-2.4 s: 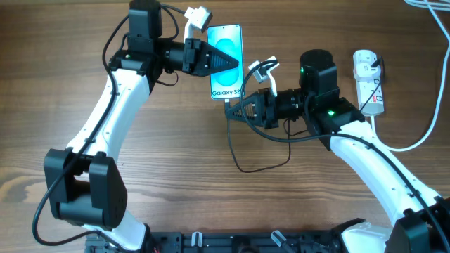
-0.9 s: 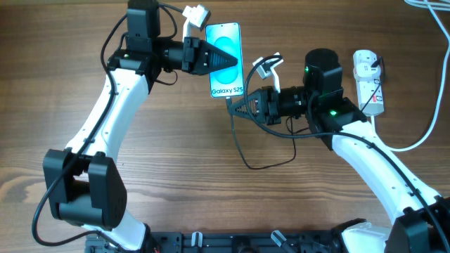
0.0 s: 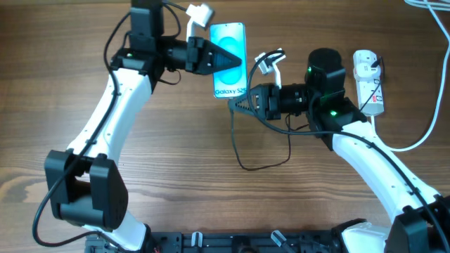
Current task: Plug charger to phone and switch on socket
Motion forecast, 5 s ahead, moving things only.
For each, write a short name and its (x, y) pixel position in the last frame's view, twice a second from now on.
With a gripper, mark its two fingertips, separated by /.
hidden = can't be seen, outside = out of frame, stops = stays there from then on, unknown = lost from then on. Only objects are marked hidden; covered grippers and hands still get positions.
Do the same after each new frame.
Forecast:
blue Galaxy S25 phone: (229, 60) (234, 64) (226, 85) (219, 96) (217, 100) (218, 105) stops
robot's left gripper: (241, 63)/(241, 63) (245, 67)/(245, 67) (231, 86)/(231, 86) (223, 98)/(223, 98) (222, 102)/(223, 101) (221, 108)/(227, 105) (214, 106)/(224, 102) (201, 105)/(212, 102) (181, 85)/(194, 82) (159, 70)/(197, 64) (159, 70)/(197, 64)
robot's right gripper: (230, 104)/(231, 103) (230, 105)/(234, 101) (237, 104)/(250, 107) (244, 110)/(260, 112) (245, 110)/(263, 113) (245, 110)/(263, 113) (246, 111)/(263, 113) (246, 110)/(264, 112) (249, 113)/(268, 114) (251, 116)/(268, 115) (255, 117)/(271, 117)

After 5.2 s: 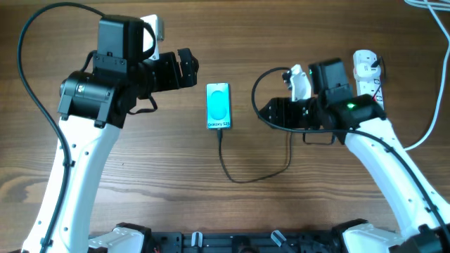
robot's right gripper: (261, 114)/(279, 113) (289, 83)/(294, 83) (340, 63)/(340, 63) (412, 61)/(413, 61) (409, 75)/(409, 75) (400, 79)/(401, 79) (393, 80)/(394, 80) (384, 80)/(384, 80) (379, 78)/(380, 78) stops

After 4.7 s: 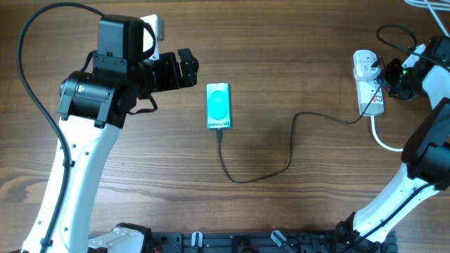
robot's right gripper: (380, 79)/(380, 79) (381, 81)/(381, 81) (377, 81)/(377, 81) (384, 89)/(384, 89) (405, 58)/(405, 59) (363, 102)/(364, 102) (348, 113)/(390, 121) (340, 92)/(384, 88) (317, 125)/(359, 113) (314, 132)/(353, 123) (317, 132)/(355, 126)

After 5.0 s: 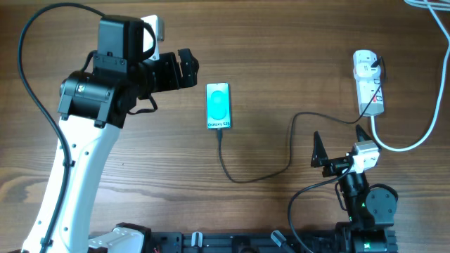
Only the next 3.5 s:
robot's left gripper: (159, 70)/(197, 64) (159, 70)/(197, 64) (139, 64)/(178, 59) (124, 103)/(161, 107) (128, 124)/(167, 131) (131, 131)/(168, 138) stops

